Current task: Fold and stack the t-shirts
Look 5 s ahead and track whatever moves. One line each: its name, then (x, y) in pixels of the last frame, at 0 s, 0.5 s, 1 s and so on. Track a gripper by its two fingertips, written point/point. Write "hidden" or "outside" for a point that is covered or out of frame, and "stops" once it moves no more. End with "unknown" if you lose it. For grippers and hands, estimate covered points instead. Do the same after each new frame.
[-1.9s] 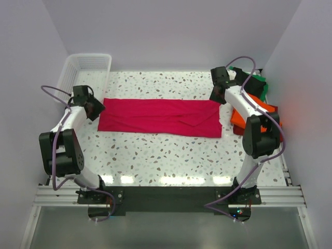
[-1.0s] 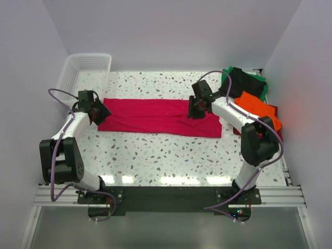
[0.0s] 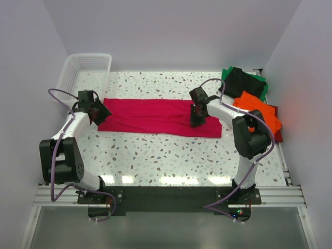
robot's left gripper: (105, 120)/(111, 114) (105, 120)/(111, 114) (105, 120)/(111, 114) (106, 120)/(112, 115) (111, 113)/(118, 109) (111, 110)/(120, 106) (111, 111)/(120, 108) (111, 115)/(120, 111) (115, 118)/(124, 116) (115, 118)/(124, 116) (115, 122)/(124, 119)
robot's right gripper: (192, 126)/(193, 126) (193, 123)/(193, 123) (188, 108)/(188, 108) (184, 106)/(186, 106) (186, 99)/(191, 100) (191, 111)/(198, 112) (198, 117)/(204, 119) (199, 117)/(205, 119) (202, 121)/(209, 123) (202, 120)/(211, 124) (201, 110)/(211, 114)

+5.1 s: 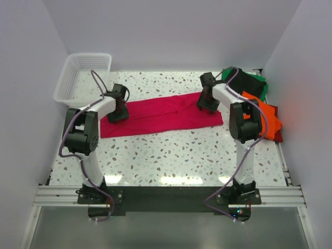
crimson red t-shirt: (161, 115) (161, 118) (160, 121) (160, 120) (160, 120) (159, 122) (157, 124) (155, 126) (154, 129) (152, 131) (151, 131)
robot's left gripper: (114, 123)/(124, 120) (116, 134)/(126, 132) (122, 145)/(132, 144) (123, 146)/(134, 144) (124, 143)/(135, 142) (117, 142)/(128, 141) (118, 145)/(129, 144) (121, 150)/(132, 149) (130, 163)/(141, 162) (136, 171)/(147, 171) (133, 171)/(145, 171)
robot's right gripper: (201, 109)/(210, 113) (199, 103)/(208, 106) (196, 98)/(206, 100) (194, 94)/(204, 96) (191, 89)/(201, 90) (183, 91)/(194, 92) (182, 93)/(193, 95) (180, 98)/(191, 99) (175, 96)/(185, 96) (161, 100)/(171, 98) (165, 96)/(176, 94)

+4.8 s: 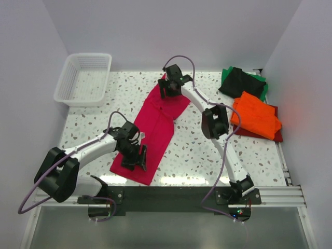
crimson red t-shirt: (151, 131) (151, 131) (151, 131) (151, 131) (153, 130) (153, 130) (153, 130) (155, 130) (159, 131) (163, 132) (164, 130)
robot's left gripper: (135, 170)/(146, 170) (131, 166)/(143, 166) (146, 122)/(158, 121) (152, 101)/(162, 101) (156, 95)/(166, 97) (157, 91)/(167, 94) (158, 92)/(168, 95) (157, 91)/(167, 93) (153, 91)/(164, 91) (152, 92)/(163, 90) (152, 89)/(163, 86)
robot's right gripper: (162, 97)/(173, 95) (170, 93)/(181, 90) (176, 89)/(188, 88) (180, 113)/(192, 110) (159, 138)/(170, 132) (150, 152)/(160, 145) (142, 162)/(151, 153) (145, 168)/(152, 159) (157, 172)/(164, 163) (168, 175)/(175, 166) (174, 175)/(180, 166)

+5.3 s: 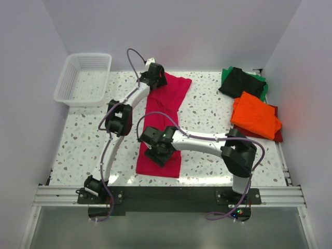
crimson red t-shirt: (162, 125) (162, 124) (162, 123) (162, 123) (162, 123) (163, 122) (166, 119) stops
robot's left gripper: (153, 85)/(164, 82) (148, 88)/(160, 85) (135, 83)/(148, 80) (134, 119)/(147, 119) (143, 134)/(155, 137) (140, 148)/(152, 152) (137, 155)/(149, 160) (136, 148)/(148, 151) (137, 149)/(149, 151) (140, 159)/(146, 160) (142, 164)/(148, 164)
robot's right gripper: (162, 165)/(168, 156) (161, 148)/(171, 141) (169, 110)/(180, 108) (171, 96)/(181, 96) (167, 97)/(177, 96) (169, 93)/(179, 92) (172, 89)/(183, 87) (172, 75)/(185, 73) (183, 94)/(196, 92) (181, 143)/(190, 141) (178, 159)/(187, 157)

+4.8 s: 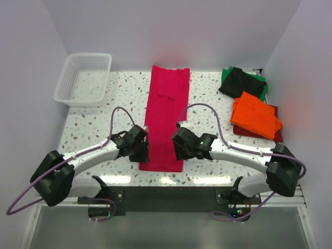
crimson red t-shirt: (166, 119) (165, 120) (164, 121) (163, 121) (163, 121) (163, 121) (163, 121) (164, 126) (166, 131) (166, 129) (166, 122)
robot's left gripper: (143, 161)/(149, 161) (140, 165)/(145, 165) (135, 167)/(136, 167) (131, 167)/(139, 167) (131, 170)/(138, 169) (135, 166)/(141, 164) (139, 164)/(139, 164) (138, 171)/(138, 171) (143, 178)/(143, 178) (145, 175)/(145, 175) (147, 160)/(147, 160)
robot's right gripper: (177, 155)/(186, 154) (178, 164)/(186, 162) (174, 169)/(180, 167) (172, 170)/(174, 169) (172, 170)/(174, 170) (172, 170)/(174, 170) (173, 170)/(173, 170) (180, 175)/(180, 175) (185, 179)/(185, 179) (187, 171)/(187, 171) (190, 157)/(190, 157)

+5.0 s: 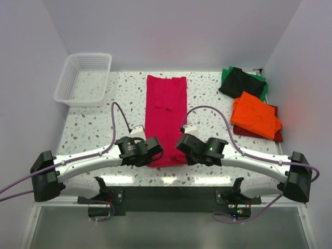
crimson red t-shirt: (166, 122) (166, 116) (166, 112) stops
robot's left gripper: (147, 160)/(147, 160) (147, 142)/(147, 142) (146, 120)/(146, 120) (151, 112)/(151, 112) (147, 109)/(151, 108) (145, 105)/(149, 104) (144, 106)/(148, 105) (144, 109)/(148, 108) (146, 122)/(150, 121) (148, 124)/(152, 124) (149, 122)/(153, 121)
robot's right gripper: (190, 157)/(190, 157) (190, 142)/(190, 142) (184, 123)/(184, 123) (182, 117)/(187, 115) (183, 109)/(190, 107) (180, 111)/(183, 111) (174, 111)/(175, 111) (169, 116)/(169, 116) (173, 112)/(176, 111) (177, 128)/(180, 127) (178, 131)/(181, 130)

